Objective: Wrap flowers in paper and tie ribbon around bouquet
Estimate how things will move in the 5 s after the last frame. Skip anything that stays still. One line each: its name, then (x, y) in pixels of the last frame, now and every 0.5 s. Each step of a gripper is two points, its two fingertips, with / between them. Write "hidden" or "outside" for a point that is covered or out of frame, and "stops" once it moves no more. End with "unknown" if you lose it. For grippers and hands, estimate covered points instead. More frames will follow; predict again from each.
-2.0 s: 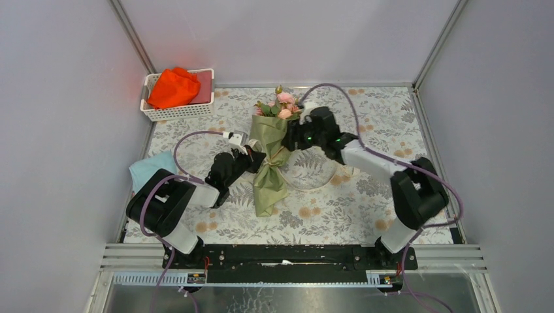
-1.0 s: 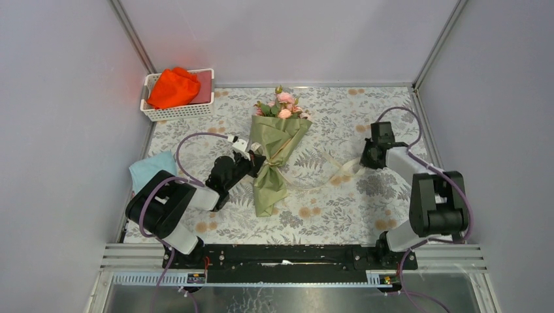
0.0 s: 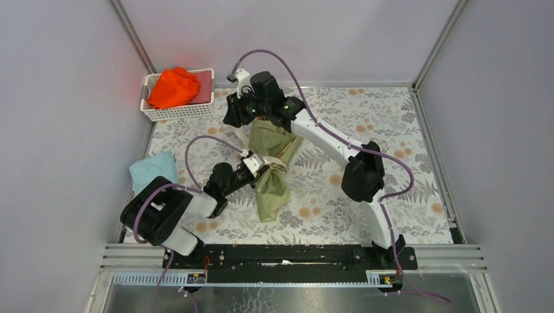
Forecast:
cream ribbon: (263, 156) (274, 163) (274, 165) (264, 169) (255, 172) (247, 176) (246, 176) stops
robot's left gripper: (270, 165)/(270, 165) (269, 164)/(269, 164) (269, 164)/(269, 164) (265, 159)/(274, 170) (247, 130)/(258, 138) (247, 153)/(257, 165) (247, 175)/(248, 177) (262, 159)/(262, 159) (268, 154)/(268, 154) stops
robot's right gripper: (224, 122)/(230, 117) (265, 150)/(276, 140) (260, 159)/(270, 152) (266, 160)/(266, 160) (272, 162)/(272, 162) (272, 159)/(272, 159) (272, 162)/(274, 160) (268, 165)/(275, 155) (261, 163)/(268, 150) (262, 165)/(268, 154) (265, 161)/(265, 161)

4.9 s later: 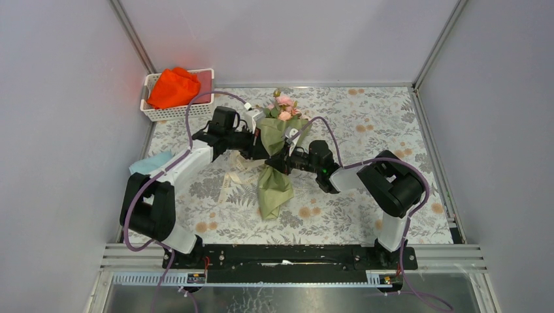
robot's left gripper: (270, 156)/(270, 156) (256, 150)/(263, 162) (258, 159)/(259, 162) (260, 163)/(260, 163) (268, 157)/(268, 157) (270, 160)/(270, 160) (270, 159)/(270, 159) (260, 150)/(270, 161) (224, 134)/(236, 138) (227, 152)/(234, 157) (229, 151)/(229, 151)
robot's right gripper: (265, 161)/(265, 160) (266, 161)/(266, 161) (266, 161)/(266, 161) (270, 161)/(272, 159) (272, 167)/(279, 150) (269, 173)/(271, 157) (266, 163)/(266, 162) stops

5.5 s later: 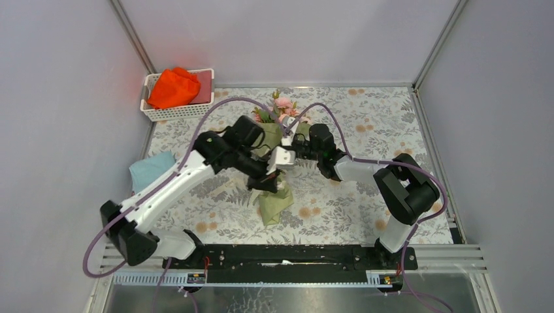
cream ribbon: (247, 183) (293, 190) (274, 186) (272, 183) (271, 182) (271, 183) (271, 183) (271, 183) (271, 182) (272, 179) (283, 176)
robot's left gripper: (279, 193)/(279, 193) (328, 200)/(328, 200) (310, 169)/(309, 188) (244, 156)/(254, 167) (253, 160)/(256, 172) (260, 161)/(261, 167) (261, 164)/(261, 164) (257, 165)/(257, 165) (257, 165)/(257, 165) (253, 166)/(253, 166) (254, 175)/(254, 175)
robot's right gripper: (267, 154)/(267, 154) (266, 153)/(266, 153) (267, 154)/(267, 154) (257, 163)/(257, 163) (259, 166)/(259, 166) (259, 167)/(259, 167) (259, 167)/(259, 167) (268, 164)/(269, 159) (270, 170)/(270, 169) (274, 165)/(274, 165) (279, 165)/(279, 165)

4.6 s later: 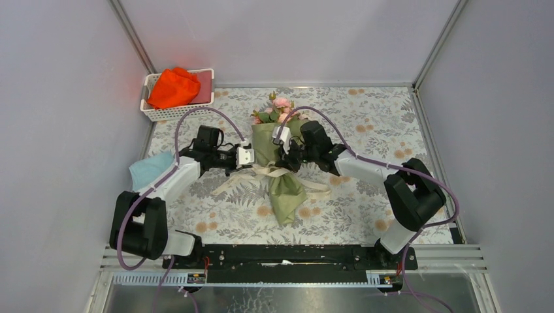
cream ribbon: (272, 177) (284, 177) (288, 177) (296, 178) (294, 178) (290, 176) stops
robot's left gripper: (253, 166)/(253, 166) (252, 179)/(252, 179) (247, 166)/(246, 177) (278, 174)/(278, 184) (281, 169)/(281, 172) (275, 166)/(275, 166) stops
robot's right gripper: (275, 164)/(275, 164) (278, 165)/(278, 165) (277, 163)/(277, 163) (278, 162)/(278, 162) (279, 161)/(279, 161) (281, 160)/(281, 160) (281, 164)/(286, 157) (282, 150)/(282, 150) (279, 162)/(279, 162) (275, 163)/(275, 163) (273, 166)/(275, 163)

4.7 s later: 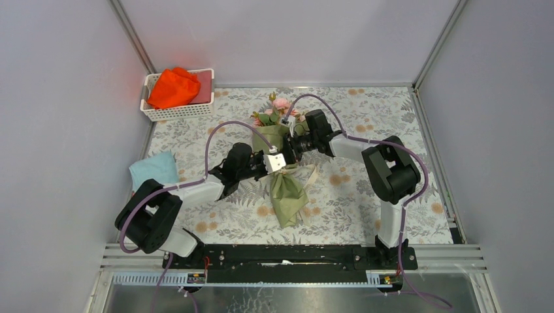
robot's left gripper: (275, 164)/(275, 164) (275, 161)/(275, 161) (272, 159)/(275, 169) (254, 160)/(257, 181) (258, 173)/(259, 189) (258, 176)/(258, 176) (251, 173)/(251, 173) (246, 168)/(246, 168) (245, 169)/(245, 169) (244, 169)/(244, 169) (237, 164)/(238, 186)
robot's right gripper: (274, 164)/(275, 163) (273, 167)/(275, 165) (275, 165)/(275, 165) (277, 163)/(277, 163) (277, 163)/(277, 163) (283, 153)/(283, 153) (315, 161)/(315, 161) (329, 170)/(329, 170) (329, 172)/(329, 172) (329, 171)/(329, 171) (329, 165)/(347, 166)

